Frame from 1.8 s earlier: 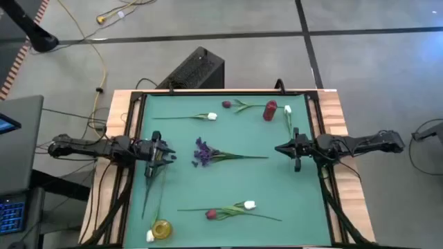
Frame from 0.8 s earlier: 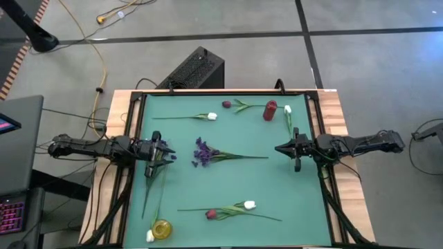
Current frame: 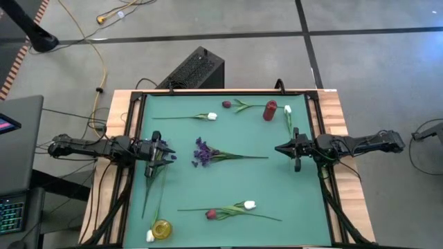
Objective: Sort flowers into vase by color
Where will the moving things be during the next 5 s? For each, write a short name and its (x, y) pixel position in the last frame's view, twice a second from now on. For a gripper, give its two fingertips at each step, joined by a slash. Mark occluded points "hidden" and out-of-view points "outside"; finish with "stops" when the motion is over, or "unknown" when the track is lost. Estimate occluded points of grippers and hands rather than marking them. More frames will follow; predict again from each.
white tulip: (289, 131) (289, 131) (289, 131) (289, 131) (289, 131) (289, 131) (289, 131) (288, 131) (283, 121) (267, 101) (220, 136)
robot's left gripper: (176, 154)/(174, 162) (176, 154)/(174, 162) (176, 154)/(174, 162) (175, 142)/(175, 150) (180, 135)/(181, 143) (185, 139)/(186, 148) (185, 140)/(186, 149) (185, 140)/(186, 149) (185, 140)/(186, 149) (185, 140)/(186, 148) (182, 133)/(184, 140)
robot's right gripper: (275, 149)/(275, 148) (275, 149)/(275, 148) (275, 149)/(275, 148) (276, 143)/(276, 142) (284, 135)/(285, 134) (286, 137)/(292, 135) (287, 136)/(294, 134) (288, 138)/(291, 137) (288, 128)/(288, 128) (264, 104)/(264, 104) (219, 147)/(219, 146)

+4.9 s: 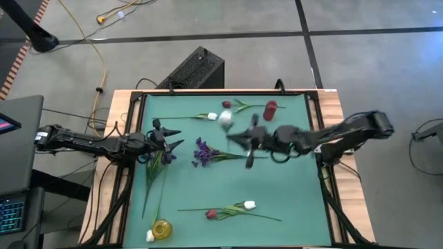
white tulip: (226, 129) (197, 167) (171, 194) (162, 205) (156, 210) (155, 213) (156, 215) (162, 211) (168, 206) stops
robot's right gripper: (226, 138)/(226, 137) (193, 173)/(193, 172) (168, 199)/(168, 198) (157, 213)/(157, 213) (155, 211)/(155, 210) (156, 216)/(156, 216) (156, 219)/(156, 215) (168, 218)/(166, 207) (203, 209)/(204, 198) (218, 210)/(219, 201) (218, 206)/(219, 199)

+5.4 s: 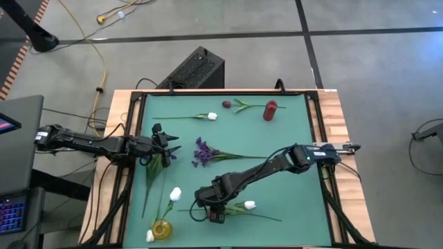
white tulip: (224, 208) (224, 208) (224, 207) (224, 203) (226, 184) (234, 182) (214, 186) (200, 173) (191, 157) (193, 145) (191, 142)
robot's left gripper: (179, 139)/(181, 146) (179, 139)/(181, 146) (179, 139)/(181, 146) (179, 139)/(181, 146) (179, 139)/(181, 146) (179, 139)/(181, 146) (179, 139)/(181, 146) (179, 139)/(181, 146) (182, 147)/(183, 154) (182, 159)/(179, 167) (187, 161)/(185, 167)
robot's right gripper: (215, 210)/(216, 202) (219, 211)/(220, 203) (223, 209)/(224, 203) (222, 202)/(223, 201) (225, 184)/(225, 183) (231, 185)/(231, 184) (207, 187)/(206, 187) (199, 176)/(199, 176) (184, 164)/(184, 164) (190, 150)/(189, 150) (189, 145)/(188, 145)

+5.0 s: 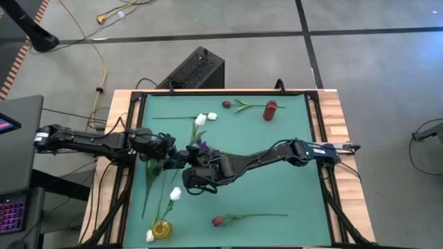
white tulip: (191, 142) (189, 145) (188, 146) (187, 141) (172, 145) (148, 156) (127, 179) (124, 209) (137, 216) (143, 218) (153, 216)
robot's left gripper: (187, 161)/(185, 167) (186, 161)/(184, 167) (184, 166)/(184, 166) (185, 164)/(185, 164) (181, 135)/(181, 135) (153, 157)/(153, 157) (133, 202)/(133, 202) (139, 225)/(139, 225) (149, 226)/(149, 226) (151, 226)/(151, 226) (158, 225)/(156, 226)
robot's right gripper: (189, 145)/(188, 145) (188, 148)/(187, 148) (186, 151)/(185, 151) (187, 155)/(181, 154) (208, 149)/(202, 142) (216, 160)/(214, 151) (211, 159)/(209, 150) stops

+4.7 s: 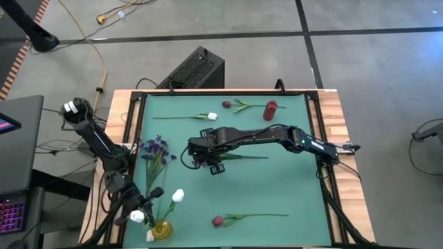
white tulip: (145, 220) (158, 214) (164, 211) stops
robot's left gripper: (154, 227)/(154, 227) (160, 222)/(155, 227) (163, 206)/(156, 214) (159, 188)/(154, 195) (161, 193)/(155, 199) (162, 198)/(155, 203) (160, 198)/(157, 200) (158, 198)/(158, 198) (158, 201)/(158, 201) (148, 199)/(148, 199) (140, 202)/(140, 202)

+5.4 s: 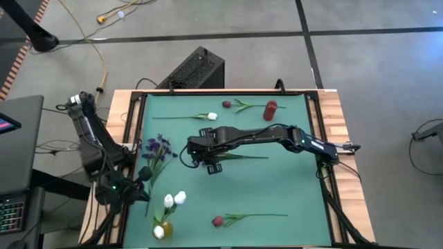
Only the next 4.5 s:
white tulip: (150, 208) (150, 208) (150, 208) (150, 208) (151, 208) (149, 209) (143, 214) (121, 231) (108, 232) (116, 233)
robot's left gripper: (151, 199)/(150, 200) (156, 197)/(149, 205) (157, 198)/(152, 205) (155, 200)/(152, 203) (155, 201)/(153, 202) (151, 202)/(151, 202) (146, 208)/(146, 208) (129, 226)/(129, 226) (124, 236)/(124, 236) (130, 237)/(130, 237)
robot's right gripper: (206, 158)/(204, 149) (205, 158)/(204, 149) (205, 158)/(203, 149) (205, 158)/(203, 149) (205, 158)/(203, 150) (205, 159)/(203, 150) (205, 159)/(203, 150) (204, 159)/(205, 150) (209, 155)/(210, 148) (216, 144)/(216, 142)

